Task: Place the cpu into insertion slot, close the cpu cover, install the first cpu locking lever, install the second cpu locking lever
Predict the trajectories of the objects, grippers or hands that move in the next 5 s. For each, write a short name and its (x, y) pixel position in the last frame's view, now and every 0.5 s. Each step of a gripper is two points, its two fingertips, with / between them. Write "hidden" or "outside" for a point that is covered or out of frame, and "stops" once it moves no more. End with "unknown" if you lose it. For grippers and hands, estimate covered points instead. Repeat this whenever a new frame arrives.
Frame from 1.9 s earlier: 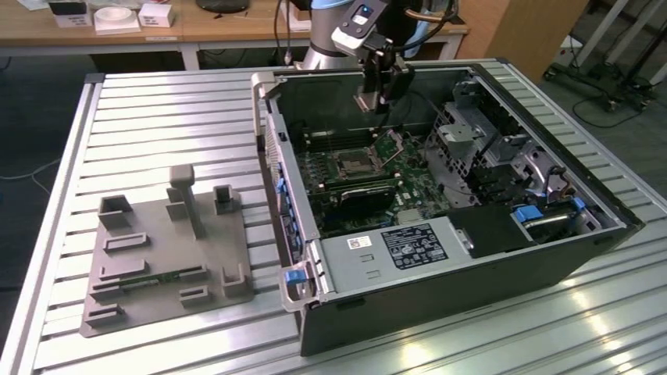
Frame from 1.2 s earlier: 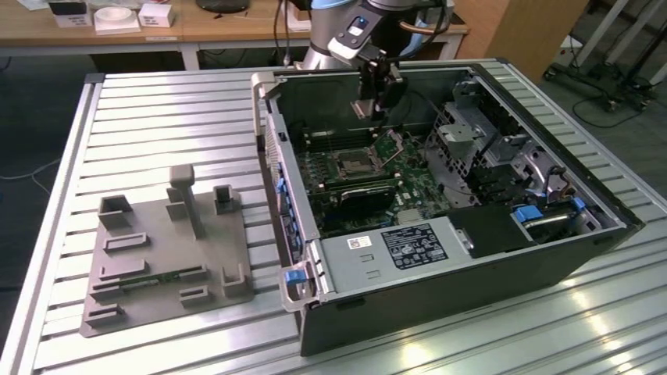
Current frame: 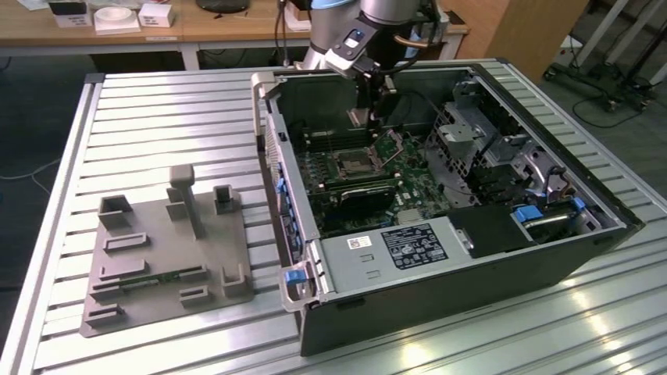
square silver CPU: (361, 118) (360, 121) (359, 124) (359, 126) (359, 128) (359, 128) (359, 128) (359, 128) (359, 132) (358, 135) (357, 138)
gripper: (372, 133)/(363, 116) (371, 136)/(363, 119) (371, 139)/(363, 122) (371, 141)/(363, 125) (370, 143)/(362, 127) (370, 143)/(362, 127) (370, 143)/(362, 127) (370, 144)/(362, 127) (369, 147)/(362, 130) (368, 150)/(361, 134) (368, 153)/(360, 137)

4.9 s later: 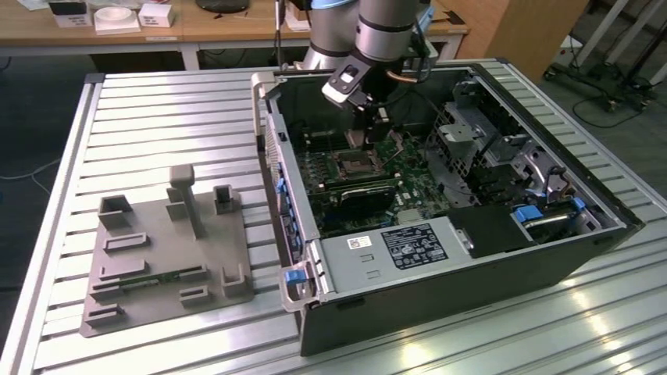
square silver CPU: (357, 138) (357, 141) (356, 144) (356, 148) (356, 151) (355, 154) (355, 156) stops
gripper: (368, 153)/(360, 136) (367, 155)/(360, 139) (366, 158)/(359, 142) (366, 161)/(358, 145) (365, 164)/(357, 148) (364, 167)/(357, 151) (364, 170)/(357, 153) stops

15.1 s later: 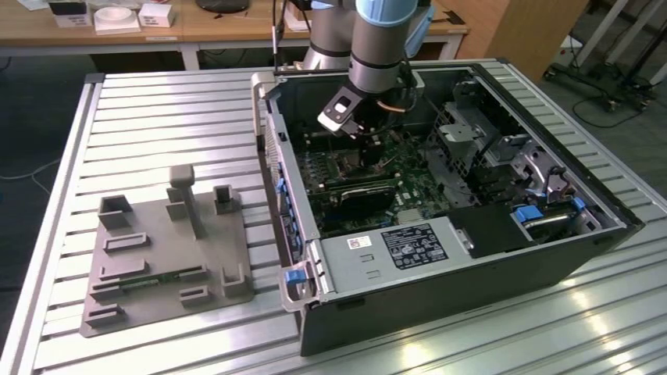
gripper: (362, 172)/(354, 151) (362, 172)/(354, 151) (362, 172)/(354, 151) (363, 174)/(353, 149) (364, 174)/(353, 148) (364, 172)/(353, 146) (364, 168)/(354, 145) (363, 163)/(356, 147) (361, 158)/(358, 149) stops

